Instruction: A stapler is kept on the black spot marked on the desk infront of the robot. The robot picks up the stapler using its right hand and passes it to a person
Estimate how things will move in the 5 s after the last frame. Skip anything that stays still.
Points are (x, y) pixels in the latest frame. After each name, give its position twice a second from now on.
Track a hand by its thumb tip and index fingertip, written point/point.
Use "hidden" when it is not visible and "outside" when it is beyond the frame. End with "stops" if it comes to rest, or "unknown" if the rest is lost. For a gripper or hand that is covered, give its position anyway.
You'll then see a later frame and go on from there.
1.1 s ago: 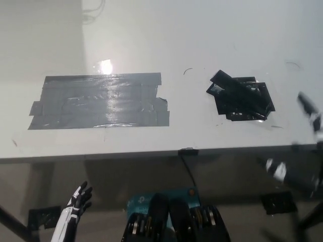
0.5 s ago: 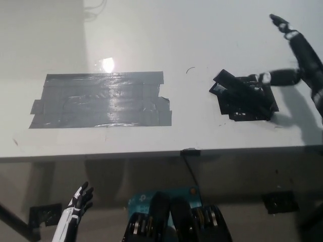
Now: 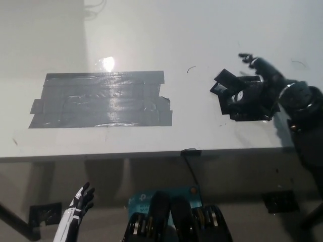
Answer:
black stapler: (243, 95) (243, 93) (243, 93) (246, 89) (250, 86) (256, 82) (239, 68) (219, 44) (180, 19) (177, 40) (167, 21)
left robot hand: (88, 183)/(94, 189) (89, 180)/(94, 187) (89, 179)/(94, 186) (89, 175)/(94, 181) (89, 175)/(94, 182) (89, 175)/(94, 182) (89, 175)/(95, 181) (90, 174)/(95, 180) (92, 170)/(97, 176) (93, 169)/(97, 175) (95, 167)/(99, 173)
right robot hand: (229, 103)/(239, 55) (224, 109)/(231, 67) (227, 102)/(234, 70) (230, 95)/(242, 66) (235, 83)/(253, 63) (243, 74)/(259, 70) (230, 58)/(246, 59) (209, 34)/(226, 32) (161, 7)/(183, 6) (163, 41)/(177, 15) (170, 23)/(195, 10)
human hand: outside outside outside outside outside outside (194, 16)/(192, 38) (209, 40)/(202, 82) (209, 47)/(197, 77) (209, 38)/(196, 67) outside

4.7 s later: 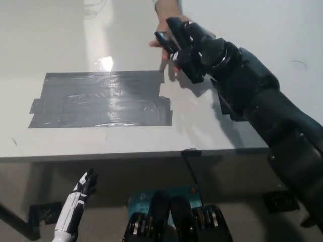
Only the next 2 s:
black stapler: (182, 51) (158, 1) hidden hidden hidden
left robot hand: (93, 168)/(97, 174) (96, 165)/(100, 171) (98, 163)/(102, 168) (100, 160)/(104, 166) (100, 160)/(104, 167)
right robot hand: (171, 56)/(184, 24) (170, 2)/(202, 0) (201, 53)/(220, 17) (225, 112)/(237, 49) (222, 186)/(245, 123)

